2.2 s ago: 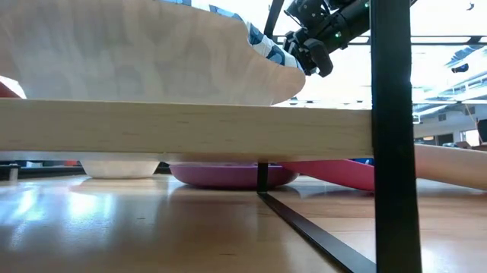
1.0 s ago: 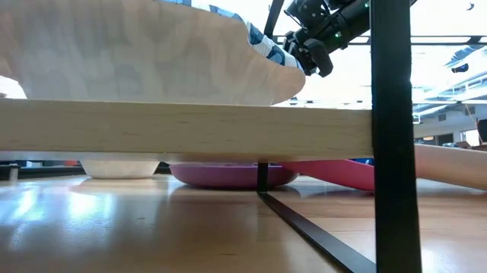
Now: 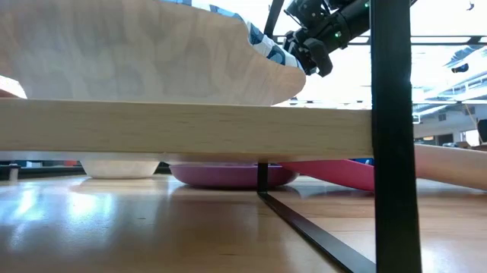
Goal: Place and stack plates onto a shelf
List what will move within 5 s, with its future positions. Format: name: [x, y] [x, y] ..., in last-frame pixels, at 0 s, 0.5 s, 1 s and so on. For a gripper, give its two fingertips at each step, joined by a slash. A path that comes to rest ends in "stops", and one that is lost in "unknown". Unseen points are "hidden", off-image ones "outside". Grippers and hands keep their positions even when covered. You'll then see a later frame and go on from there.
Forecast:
robot's left gripper: outside outside [149, 33]/[152, 12] [185, 68]/[191, 55] [175, 95]/[183, 87] [170, 98]/[181, 87] [153, 117]/[169, 105] [159, 129]/[175, 116] [164, 144]/[181, 130] [164, 149]/[175, 140] [168, 146]/[172, 143]

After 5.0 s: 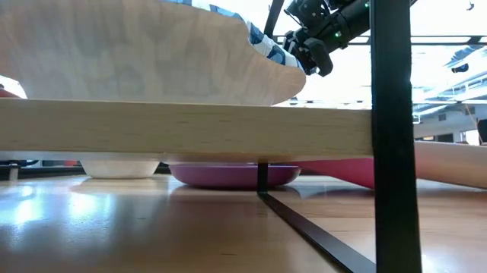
pale wooden plate: hidden hidden hidden [194, 32] hidden hidden [172, 15] [173, 15] [164, 23] [156, 38] [156, 36]
robot's left gripper: [168, 146]/[172, 143] [169, 144]/[170, 143] [172, 114]/[174, 112] [180, 52]/[181, 50] outside [132, 4]/[132, 1] [139, 54]/[140, 52] [157, 70]/[158, 68] [159, 81]/[160, 79] [156, 86]/[163, 70] [151, 69]/[157, 48]

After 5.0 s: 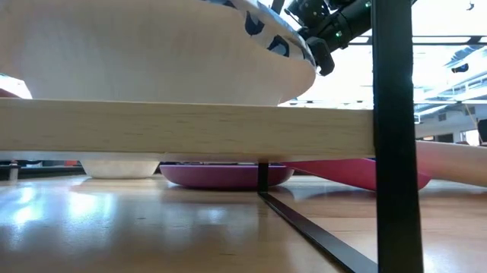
beige plate: [445, 162] [445, 162] [445, 162] [445, 162] [445, 162] [445, 162] [445, 162] [445, 162] [444, 163] [441, 169] [433, 162]
red plate: [352, 169] [352, 169] [352, 169] [352, 169] [352, 169] [352, 169] [352, 169] [352, 169] [349, 170] [337, 171] [336, 171]
robot's left gripper: [151, 69]/[157, 48] [125, 49]/[124, 28] [145, 62]/[142, 48] [176, 72]/[175, 62] [193, 73]/[193, 64] [194, 72]/[195, 63] stops
robot's right gripper: [266, 75]/[264, 71] [269, 73]/[267, 70] [310, 59]/[305, 63] [354, 58]/[349, 66] [389, 85]/[381, 92] [386, 112]/[379, 118] [389, 132]/[381, 137] [397, 155]/[389, 158] [397, 158]/[390, 160] [394, 158]/[394, 158] [391, 154]/[390, 154]

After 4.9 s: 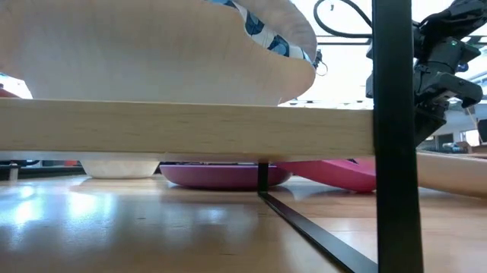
beige plate: [440, 171] [407, 126] [327, 87] [263, 78] [232, 53] hidden hidden hidden hidden hidden hidden
robot's left gripper: [197, 71]/[198, 61] [197, 70]/[198, 61] [207, 64]/[209, 54] [233, 50]/[238, 44] [234, 34]/[241, 31] [233, 35]/[240, 32] [233, 34]/[240, 31] [232, 36]/[234, 35] [232, 36]/[233, 36] [232, 39]/[232, 39] [223, 55]/[223, 55]
robot's right gripper: [393, 157]/[393, 157] [365, 124]/[365, 124] [325, 76]/[325, 76] [314, 63]/[315, 63] [310, 46]/[310, 47] [308, 39]/[309, 39] [307, 37]/[308, 37] [305, 34]/[305, 34] [298, 29]/[301, 31] [292, 24]/[299, 33] [296, 14]/[304, 28]

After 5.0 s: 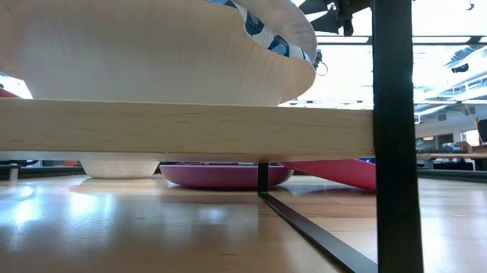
robot's left gripper: [223, 55]/[223, 55] [216, 55]/[217, 55] [165, 37]/[165, 35] [67, 12]/[66, 10] outside [2, 21]/outside [3, 55]/outside [10, 64]/[5, 62] [13, 64]/[6, 61] [34, 72]/[7, 60] [92, 81]/[66, 77]
robot's right gripper: [296, 14]/[304, 28] [306, 20]/[314, 32] [310, 34]/[317, 43] stops

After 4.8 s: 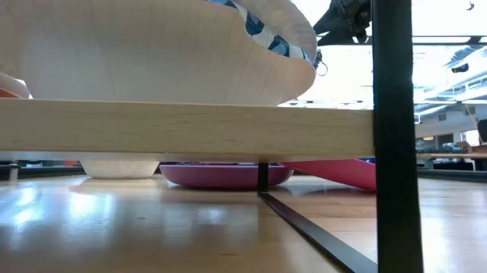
robot's left gripper: [67, 80]/[35, 70] [117, 85]/[99, 85] [134, 100]/[125, 100] [163, 108]/[164, 107] [162, 111]/[166, 110] [150, 138]/[154, 140] [153, 145]/[156, 149] [154, 153]/[159, 158] [150, 162]/[153, 167] [143, 161]/[144, 161] [142, 132]/[142, 132]

